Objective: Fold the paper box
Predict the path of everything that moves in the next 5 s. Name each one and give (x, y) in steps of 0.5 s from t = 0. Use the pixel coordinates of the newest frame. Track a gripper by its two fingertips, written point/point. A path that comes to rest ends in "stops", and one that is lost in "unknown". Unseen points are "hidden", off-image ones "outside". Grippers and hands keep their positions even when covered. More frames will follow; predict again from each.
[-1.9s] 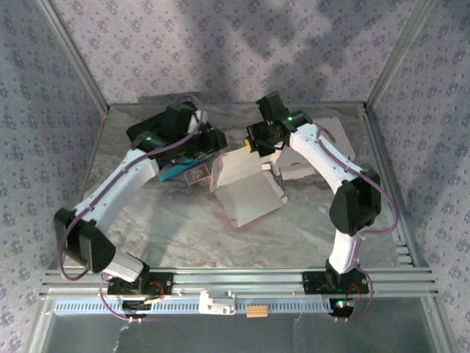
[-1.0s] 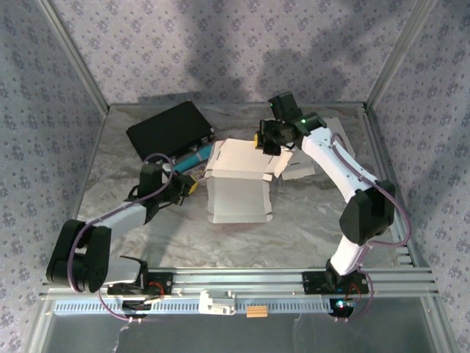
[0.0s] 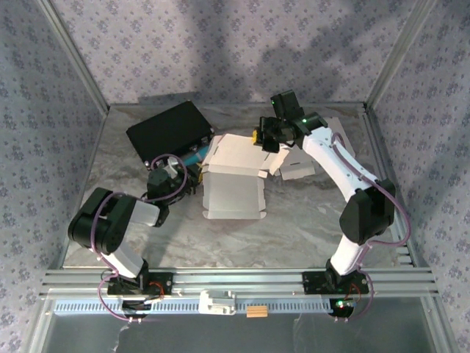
pink and white paper box: (239, 174) (240, 174) (241, 182) (243, 189) (243, 192) (243, 193) (244, 190) (242, 185) (240, 183) (238, 181) (236, 181)
robot's left gripper: (205, 167)/(205, 167) (202, 169)/(202, 169) (209, 172)/(209, 172) (195, 193)/(198, 187) (177, 195)/(181, 192) (187, 193)/(192, 193) (194, 195)/(200, 196) (200, 197)/(206, 198) (205, 193)/(212, 195) (202, 189)/(210, 191) (201, 188)/(209, 189)
robot's right gripper: (254, 139)/(254, 140) (255, 140)/(255, 140) (254, 139)/(254, 140) (249, 150)/(249, 150) (232, 149)/(232, 150) (226, 158)/(227, 158) (225, 162)/(226, 162) (223, 158)/(223, 158) stops

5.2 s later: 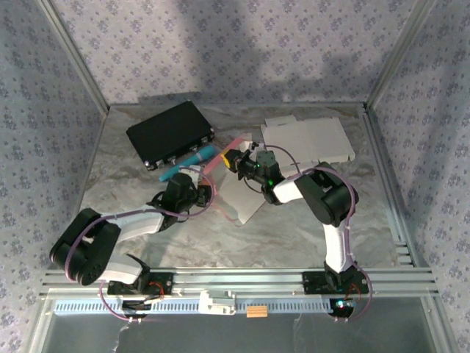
pink and white paper box: (236, 181) (236, 181) (238, 182) (239, 181) (238, 181) (238, 184) (235, 189) (234, 200) (234, 202) stops
robot's left gripper: (202, 187)/(211, 188) (203, 182)/(210, 182) (204, 179)/(206, 179) (204, 176)/(204, 176) (202, 177)/(202, 177) (201, 174)/(202, 174) (198, 171)/(199, 172) (201, 184)/(202, 184) stops
robot's right gripper: (222, 154)/(222, 154) (223, 153)/(223, 153) (225, 151)/(225, 152) (225, 150)/(225, 150) (224, 151)/(224, 152) (246, 130)/(249, 150) (271, 118)/(281, 136) (248, 144)/(264, 155) (245, 156)/(261, 165) (240, 159)/(256, 168) (268, 160)/(282, 168)

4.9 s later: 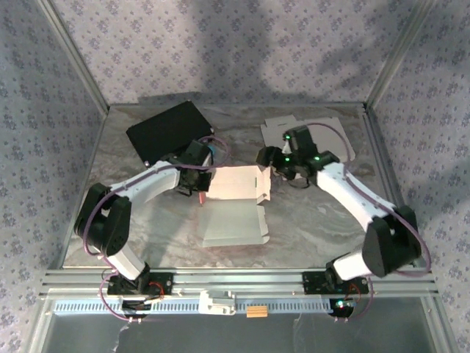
pink and white paper box: (234, 204) (231, 208) (229, 210) (226, 211) (224, 211) (223, 211) (223, 210) (224, 210) (226, 209) (229, 207) (232, 205)
robot's left gripper: (202, 186)/(202, 186) (200, 187)/(200, 187) (200, 189)/(200, 189) (200, 188)/(201, 188) (201, 188)/(202, 188) (201, 188)/(202, 188) (200, 188)/(201, 188) (200, 188)/(201, 188) (198, 189)/(199, 189) (192, 191)/(193, 191) (198, 185)/(199, 185)
robot's right gripper: (259, 160)/(274, 168) (288, 188)/(292, 191) (273, 195)/(276, 198) (262, 190)/(265, 192) (258, 191)/(260, 193) (254, 192)/(258, 194) (249, 190)/(255, 191) (249, 191)/(255, 191) (246, 192)/(254, 191) (252, 203)/(263, 200) (276, 186)/(289, 184)

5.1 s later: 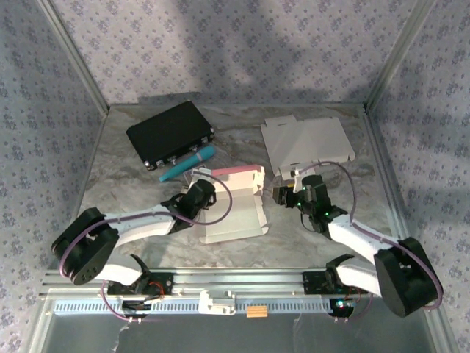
pink and white paper box: (232, 204) (233, 205) (233, 204) (232, 204) (232, 204) (235, 202) (237, 201) (239, 199) (238, 211) (237, 218) (236, 216)
robot's left gripper: (199, 185)/(200, 186) (198, 189)/(199, 189) (199, 188)/(199, 188) (199, 187)/(200, 188) (199, 187)/(200, 187) (200, 187)/(200, 187) (199, 185)/(200, 185) (205, 182)/(206, 182) (209, 198)/(210, 198) (209, 205)/(210, 205) (208, 205)/(209, 205)
robot's right gripper: (275, 188)/(288, 187) (272, 186)/(284, 184) (261, 184)/(271, 180) (255, 183)/(264, 177) (249, 184)/(257, 178) (250, 180)/(255, 177) (252, 173)/(253, 172) (259, 171)/(259, 171) (265, 196)/(266, 196) (263, 204)/(264, 204) (261, 204)/(264, 204)

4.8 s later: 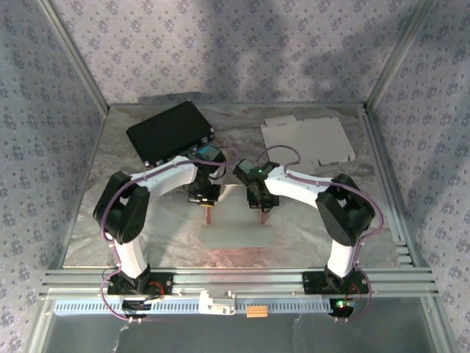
robot's left gripper: (208, 205)/(209, 205) (209, 205)/(210, 206) (209, 205)/(210, 205) (209, 205)/(210, 205) (206, 205)/(211, 205) (206, 206)/(209, 206) (206, 208)/(207, 208) (205, 207)/(206, 207) (203, 207)/(211, 207) (202, 214)/(209, 214) (205, 213)/(205, 213)

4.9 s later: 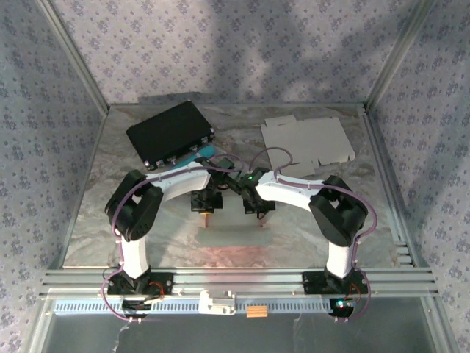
pink and white paper box: (234, 218) (233, 217) (235, 214) (239, 208) (239, 206) (240, 203) (241, 196) (245, 191) stops
robot's left gripper: (205, 213)/(206, 213) (205, 211)/(205, 211) (205, 208)/(206, 208) (210, 210)/(210, 210) (207, 209)/(214, 209) (202, 195)/(211, 193) (194, 183)/(203, 181) (190, 172)/(200, 169) (180, 170)/(190, 167) (176, 180)/(183, 177) (173, 184)/(180, 180)
robot's right gripper: (263, 207)/(263, 207) (262, 207)/(264, 207) (257, 207)/(265, 207) (264, 198)/(270, 199) (262, 199)/(267, 199) (262, 201)/(269, 201) (267, 201)/(267, 201) (272, 206)/(272, 206) (265, 218)/(265, 218) (258, 209)/(263, 219) (254, 161)/(265, 171)

